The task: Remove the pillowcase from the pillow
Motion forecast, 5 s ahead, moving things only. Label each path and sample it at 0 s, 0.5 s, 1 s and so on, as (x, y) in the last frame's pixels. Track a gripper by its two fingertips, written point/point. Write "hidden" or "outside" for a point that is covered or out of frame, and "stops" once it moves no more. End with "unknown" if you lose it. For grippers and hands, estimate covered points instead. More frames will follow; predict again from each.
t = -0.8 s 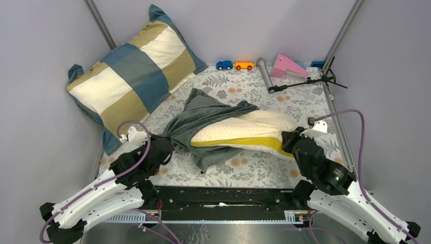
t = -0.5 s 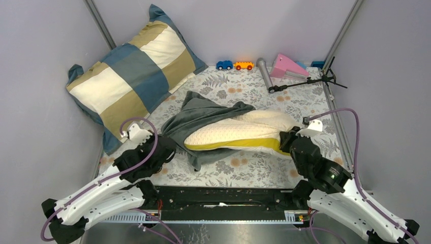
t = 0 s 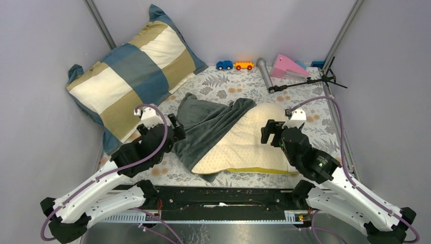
dark gray pillowcase: (209, 131) (205, 132) (202, 132) (193, 134) (182, 137) (185, 138) (190, 139) (194, 139) (201, 139) (205, 138) (221, 131)
cream pillow with yellow edge: (248, 141) (248, 141) (248, 141) (252, 139) (258, 138) (257, 139) (258, 139) (264, 139) (307, 132) (300, 132) (299, 132)
robot's left gripper: (162, 132)/(182, 125) (195, 117)/(215, 119) (220, 116)/(233, 119) (198, 111)/(199, 111) (161, 114)/(161, 114) (178, 120)/(195, 113) (175, 138)/(192, 132) (177, 147)/(193, 141) (178, 146)/(192, 140) (189, 145)/(204, 140) (229, 137)/(243, 136)
robot's right gripper: (262, 128)/(281, 128) (252, 119)/(272, 120) (258, 126)/(277, 129) (274, 127)/(274, 127) (286, 127)/(296, 133) (249, 116)/(267, 117) (216, 138)/(233, 133) (232, 133)/(232, 133) (296, 105)/(296, 105) (270, 93)/(286, 101) (268, 100)/(285, 105)

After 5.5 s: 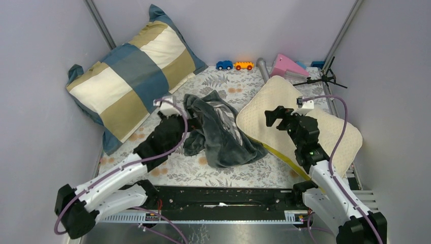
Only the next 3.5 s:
robot's left gripper: (184, 115)/(202, 112) (164, 121)/(185, 119) (149, 120)/(168, 114) (148, 124)/(166, 118) (152, 117)/(171, 115) (152, 114)/(170, 113) (153, 117)/(171, 117) (153, 117)/(171, 117)
robot's right gripper: (266, 111)/(283, 112) (275, 118)/(295, 117) (280, 123)/(299, 125) (281, 116)/(300, 118) stops

